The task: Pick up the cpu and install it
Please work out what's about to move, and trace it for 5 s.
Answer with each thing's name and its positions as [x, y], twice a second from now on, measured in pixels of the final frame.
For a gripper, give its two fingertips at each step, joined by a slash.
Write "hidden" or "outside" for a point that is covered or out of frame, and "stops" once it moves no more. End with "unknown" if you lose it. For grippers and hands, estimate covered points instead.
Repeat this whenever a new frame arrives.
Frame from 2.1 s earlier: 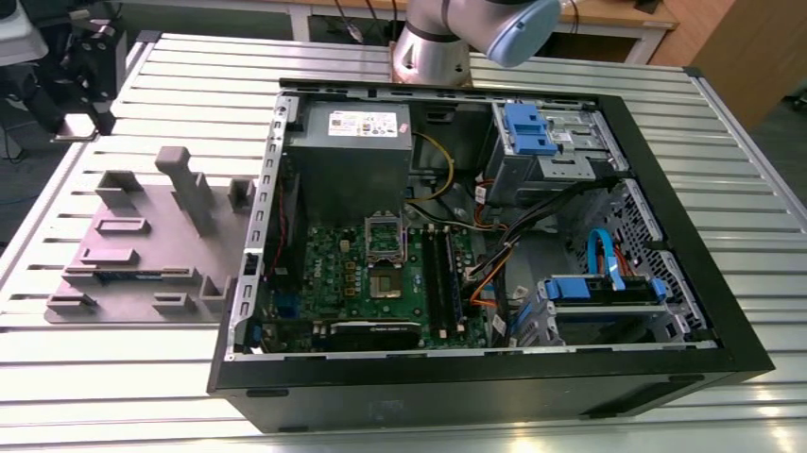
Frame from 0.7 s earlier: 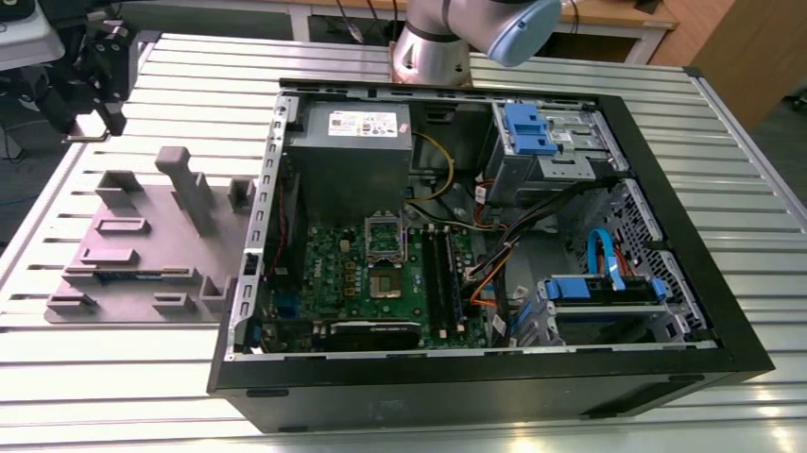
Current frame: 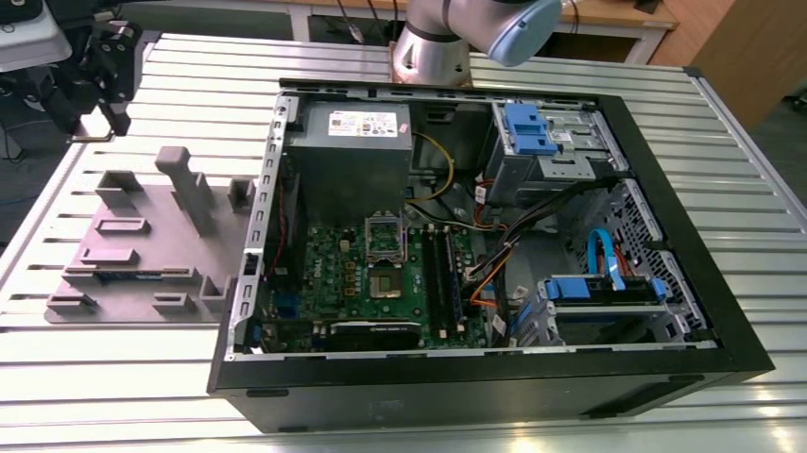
square silver CPU chip: [93, 130] [96, 130] [98, 130] [105, 130] [111, 130] [117, 131] [124, 131] [129, 131] [134, 131] [138, 131] [143, 132]
gripper: [124, 142]/[80, 141] [125, 142]/[81, 141] [129, 142]/[85, 141] [135, 142]/[91, 141] [141, 142]/[97, 142] [148, 142]/[104, 142] [154, 142]/[110, 142] [159, 142]/[115, 142] [164, 142]/[120, 142] [168, 142]/[125, 142] [172, 142]/[129, 142]

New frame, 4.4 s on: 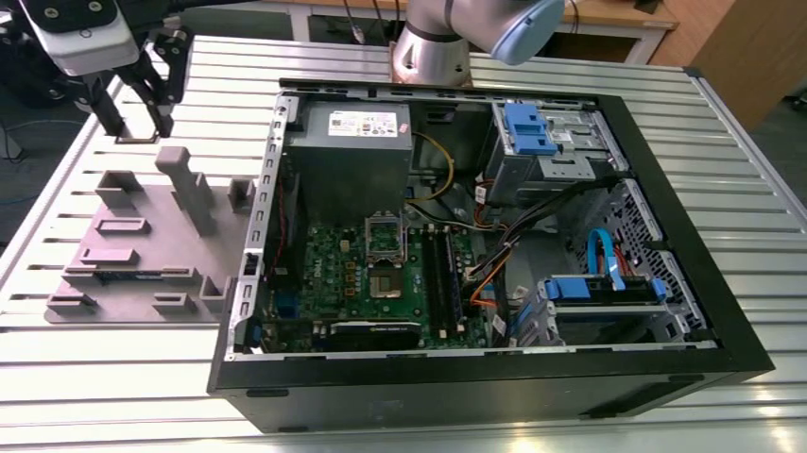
square silver CPU chip: [137, 131] [142, 131] [147, 132] [150, 132] [153, 132] [157, 132] [166, 133] [176, 134] [188, 135] [200, 135] [210, 136]
gripper: [168, 142]/[124, 142] [172, 142]/[128, 142] [175, 142]/[132, 142] [178, 142]/[135, 142] [181, 142]/[138, 142] [186, 143]/[143, 142] [194, 143]/[151, 142] [206, 143]/[163, 143] [217, 144]/[175, 144] [228, 145]/[186, 144] [238, 145]/[196, 145]

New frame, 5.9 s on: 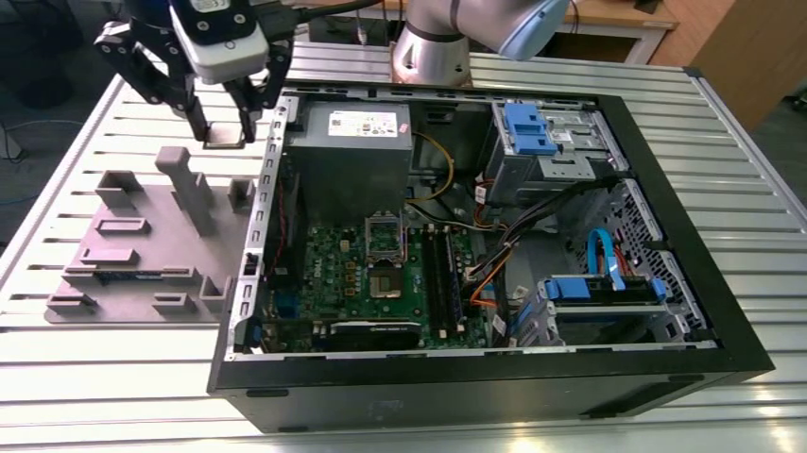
square silver CPU chip: [223, 136] [231, 136] [239, 137] [249, 137] [260, 138] [271, 138] [282, 138] [299, 140] [313, 142] [328, 143] [345, 145]
gripper: [251, 145]/[210, 145] [258, 146]/[217, 145] [266, 146]/[224, 146] [274, 146]/[233, 146] [283, 147]/[242, 146] [293, 147]/[252, 147] [306, 147]/[265, 147] [321, 148]/[281, 148] [337, 149]/[297, 149] [352, 151]/[312, 151] [370, 153]/[331, 152]

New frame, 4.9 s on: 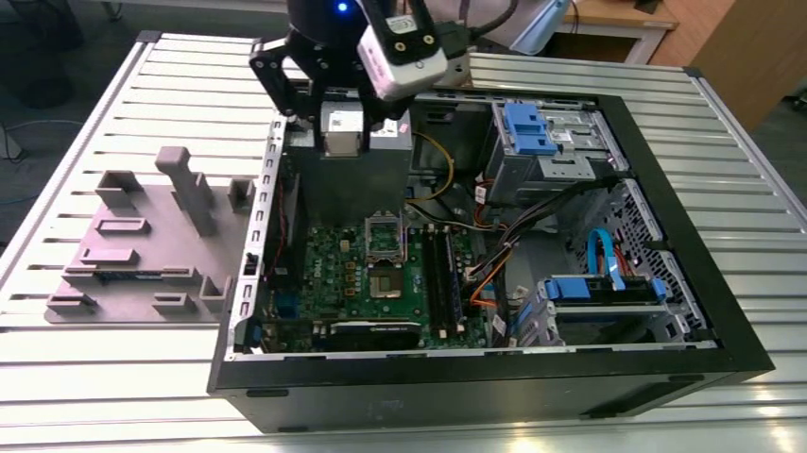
square silver CPU chip: [340, 145] [364, 147] [375, 149] [381, 152] [380, 156] [379, 160] [379, 165] [378, 170] [378, 178] [377, 185] [377, 193]
gripper: [366, 152]/[327, 152] [385, 154]/[346, 154] [398, 155]/[359, 155] [403, 156]/[364, 155] [403, 156]/[364, 156] [402, 162]/[364, 162] [401, 169]/[364, 169] [400, 177]/[363, 177] [399, 184]/[363, 184] [399, 192]/[363, 192] [398, 200]/[363, 200]

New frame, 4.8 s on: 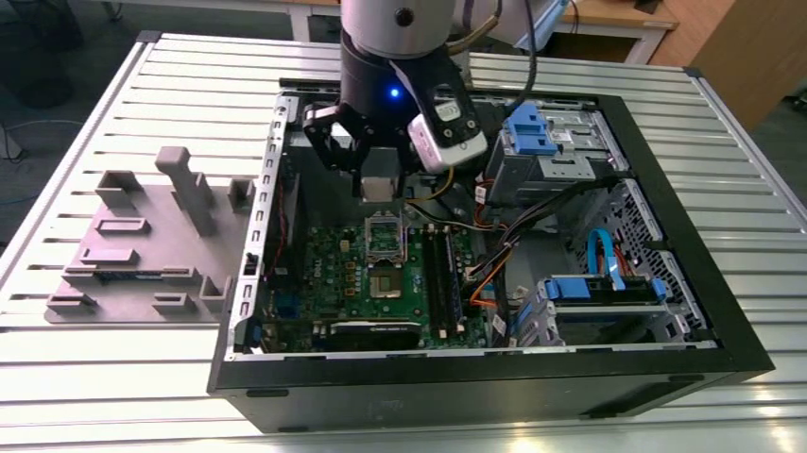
square silver CPU chip: [377, 190] [377, 197] [377, 205] [377, 212] [377, 219] [378, 223] [379, 228] stops
gripper: [399, 197]/[363, 197] [398, 204]/[363, 204] [398, 211]/[363, 211] [398, 217]/[364, 217] [398, 223]/[364, 224] [398, 228]/[365, 228] [401, 232]/[367, 233] stops

